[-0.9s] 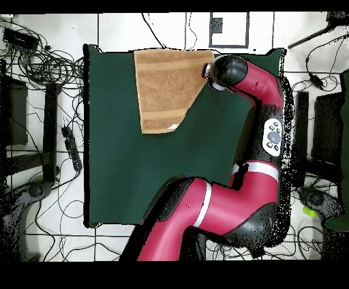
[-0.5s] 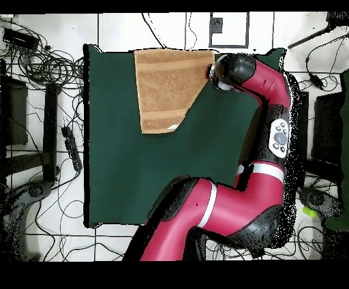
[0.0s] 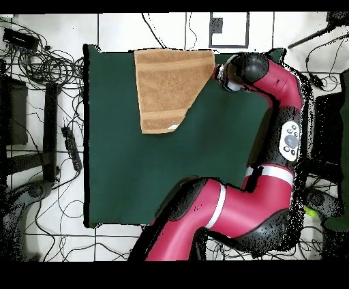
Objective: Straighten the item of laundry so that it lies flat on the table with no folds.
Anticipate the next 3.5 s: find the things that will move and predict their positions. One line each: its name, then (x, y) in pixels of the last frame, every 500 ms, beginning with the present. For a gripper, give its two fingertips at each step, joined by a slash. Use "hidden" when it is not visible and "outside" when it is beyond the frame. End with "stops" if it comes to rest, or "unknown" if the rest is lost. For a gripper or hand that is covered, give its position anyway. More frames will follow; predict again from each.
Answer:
gripper: (217, 76)/(227, 80) (220, 74)/(230, 77) (222, 69)/(232, 72) (222, 66)/(232, 69) (219, 63)/(229, 66) (218, 63)/(229, 66) (219, 61)/(229, 64) (217, 58)/(227, 62)

